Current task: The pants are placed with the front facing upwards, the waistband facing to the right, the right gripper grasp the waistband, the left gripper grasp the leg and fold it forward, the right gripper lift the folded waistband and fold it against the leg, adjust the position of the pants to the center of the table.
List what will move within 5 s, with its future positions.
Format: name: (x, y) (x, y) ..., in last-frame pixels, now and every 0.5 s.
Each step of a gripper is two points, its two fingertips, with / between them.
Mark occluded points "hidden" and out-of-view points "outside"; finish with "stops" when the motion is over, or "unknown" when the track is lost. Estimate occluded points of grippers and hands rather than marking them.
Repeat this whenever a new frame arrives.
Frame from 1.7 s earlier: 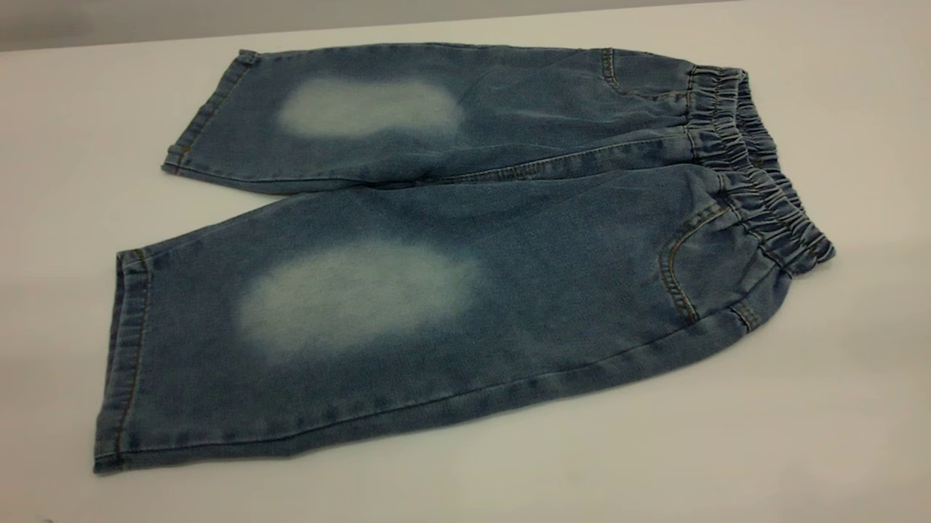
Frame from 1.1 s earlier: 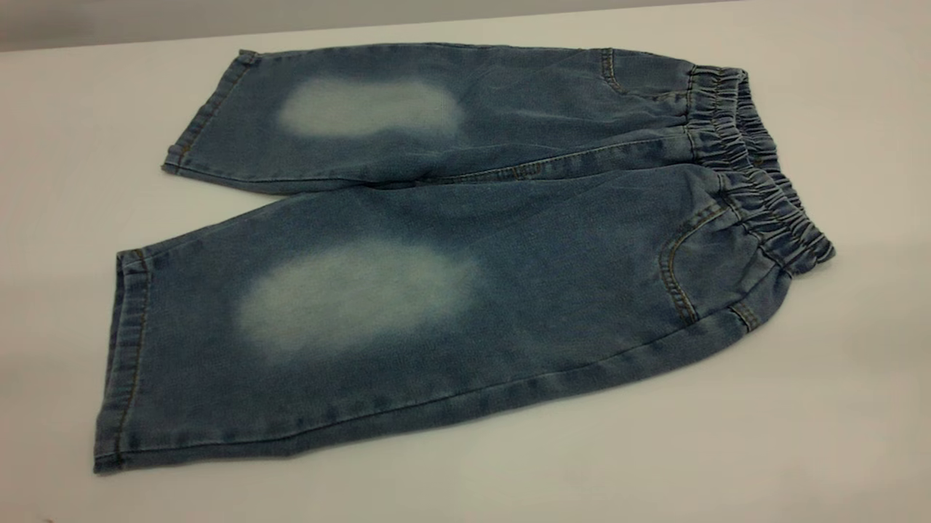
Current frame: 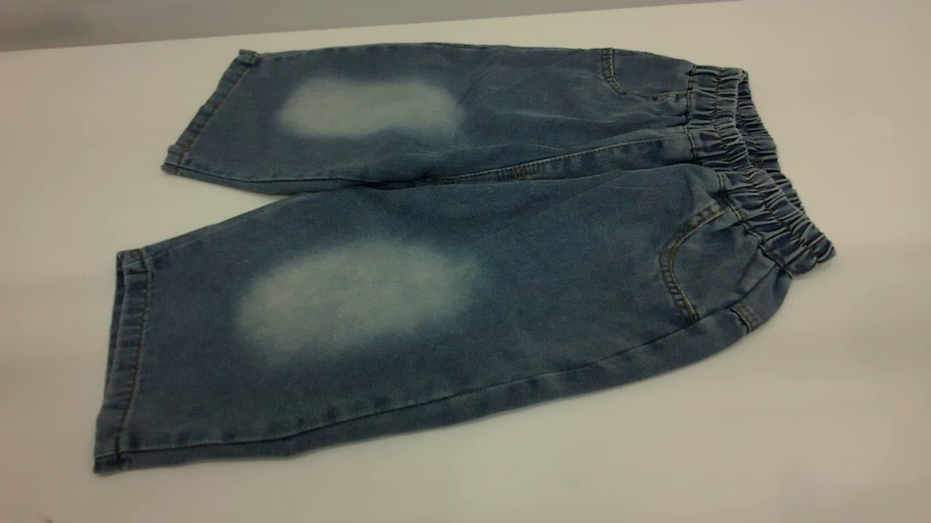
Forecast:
robot's left gripper: outside outside outside outside outside (8, 187)/(36, 197) (70, 200)/(103, 224) (70, 199)/(105, 223) (73, 195)/(108, 218) (92, 198)/(127, 220) (93, 202)/(127, 225)
robot's right gripper: outside outside outside outside outside outside (860, 255)/(906, 255) (801, 242)/(871, 252) (841, 194)/(905, 221) (836, 211)/(890, 251) (803, 238)/(851, 279)

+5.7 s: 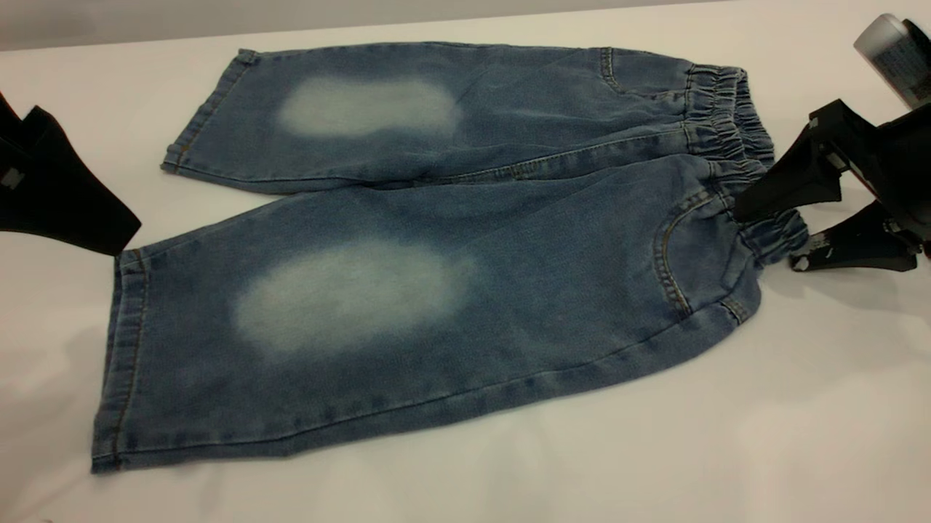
robot's left gripper: (92, 202)/(127, 225) (92, 203)/(127, 226) (92, 204)/(127, 226) (90, 205)/(125, 229) (82, 307)/(113, 338) (61, 404)/(87, 444) (64, 383)/(85, 429) (95, 408)/(109, 459) (128, 430)/(138, 485) (129, 425)/(140, 477) (130, 437)/(139, 477)
robot's right gripper: (787, 223)/(826, 260) (772, 206)/(807, 246) (784, 206)/(822, 244) (786, 210)/(816, 240) (795, 217)/(798, 220) (791, 207)/(793, 210) (789, 203)/(791, 206) (789, 199)/(791, 202) (784, 194)/(787, 197) stops

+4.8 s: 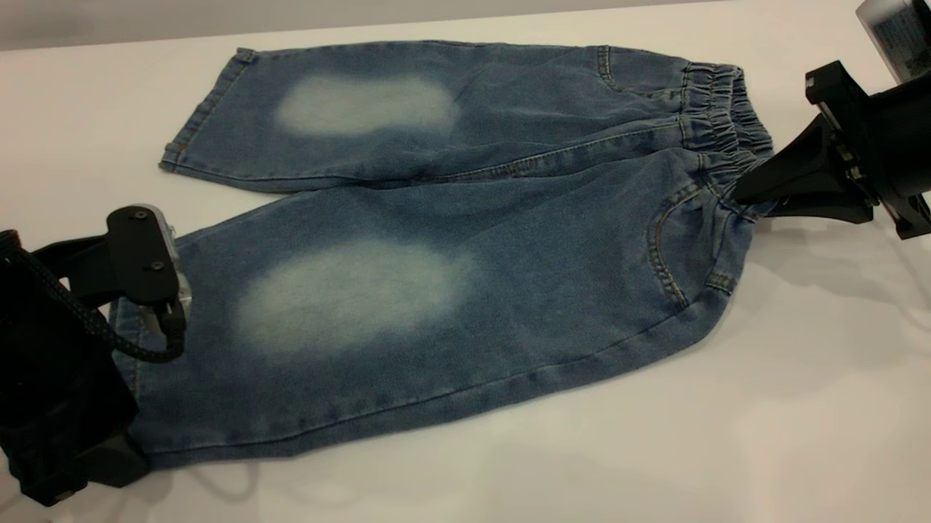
blue denim pants: (432, 235) (430, 238) (446, 228) (465, 235) (488, 269) (509, 236) (509, 159) (523, 121) (540, 132) (542, 136) (550, 128)
robot's left gripper: (129, 436)/(139, 485) (132, 461)/(134, 471) (134, 388)/(136, 399) (115, 298)/(118, 309) (65, 241)/(68, 254) (40, 91)/(47, 103) outside outside outside/(226, 5) outside/(252, 4) outside
robot's right gripper: (782, 191)/(785, 196) (780, 188)/(784, 192) (769, 171)/(770, 174) (849, 208)/(851, 212) (863, 252)/(864, 256) (887, 182)/(888, 187) (900, 143)/(901, 147) outside (909, 113)/(911, 117) (903, 119)/(905, 122) (907, 124)/(910, 127)

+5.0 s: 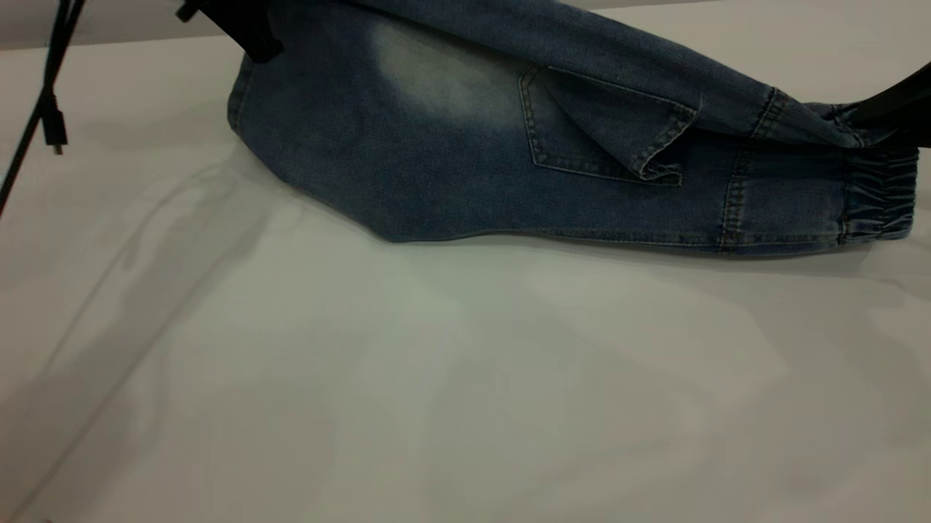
robot's left gripper: outside outside outside outside outside (325, 9)/(331, 17) outside (300, 2)/(331, 22) (356, 78)/(385, 94) (338, 60)/(369, 73) (331, 16)/(363, 28)
robot's right gripper: (907, 124)/(910, 127) (911, 99)/(913, 103) (907, 78)/(923, 111) (891, 52)/(915, 108) (891, 52)/(915, 108) (891, 51)/(914, 107) (891, 52)/(915, 107) (888, 46)/(910, 102) (885, 40)/(906, 97) (884, 42)/(906, 99) (889, 82)/(912, 143)

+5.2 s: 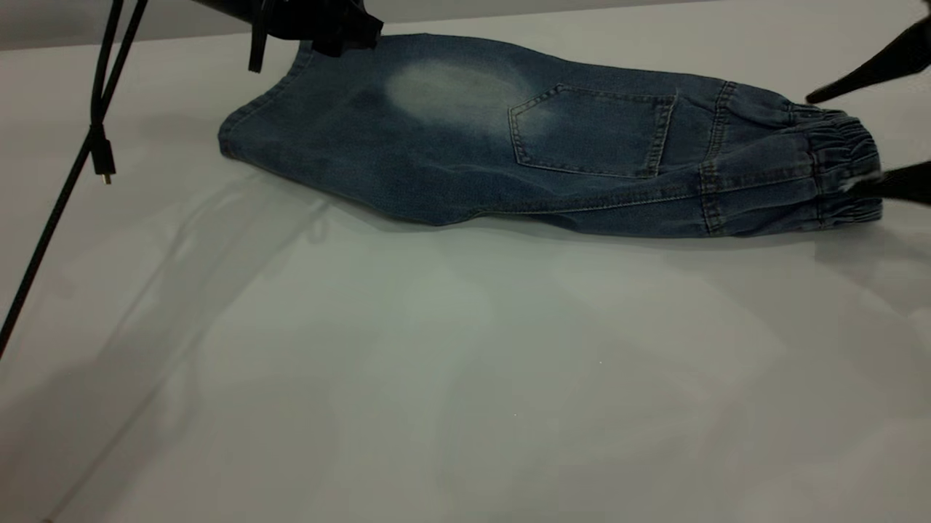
blue denim pants: (543, 135) (543, 135) (543, 135) (543, 135) (542, 137) (539, 135) (542, 130) (552, 124) (582, 131) (599, 142) (605, 146)
robot's left gripper: (331, 15)/(363, 27) (332, 14)/(365, 25) (335, 10)/(367, 22) (335, 10)/(367, 22) (333, 12)/(365, 24) (373, 19)/(406, 29) (444, 76)/(476, 85) (472, 145)/(501, 154) (521, 164)/(551, 175) (592, 187)/(624, 200) (575, 139)/(607, 152)
robot's right gripper: (866, 105)/(885, 169) (840, 137)/(857, 199) (834, 131)/(849, 205) (842, 122)/(858, 196) (839, 161)/(855, 226) (844, 185)/(846, 194) (833, 131)/(835, 141) (817, 68)/(817, 79) (808, 19)/(807, 32) outside outside

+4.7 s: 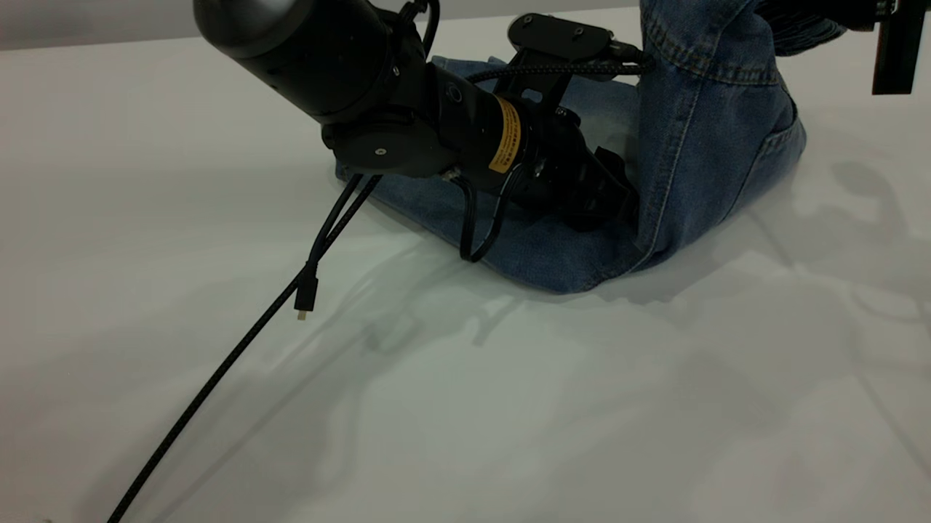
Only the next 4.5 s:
blue denim pants: (607, 147) (604, 146) (601, 145) (570, 145) (542, 146) (524, 151) (505, 156) (493, 159) stops
robot's left gripper: (602, 188)/(634, 201) (529, 112)/(559, 125) (501, 147)/(530, 160) (527, 150)/(556, 161) (472, 53)/(504, 62) outside outside outside outside outside
robot's right gripper: outside outside outside outside outside outside outside (445, 13)/(451, 19) (412, 2)/(444, 38) outside/(418, 13)

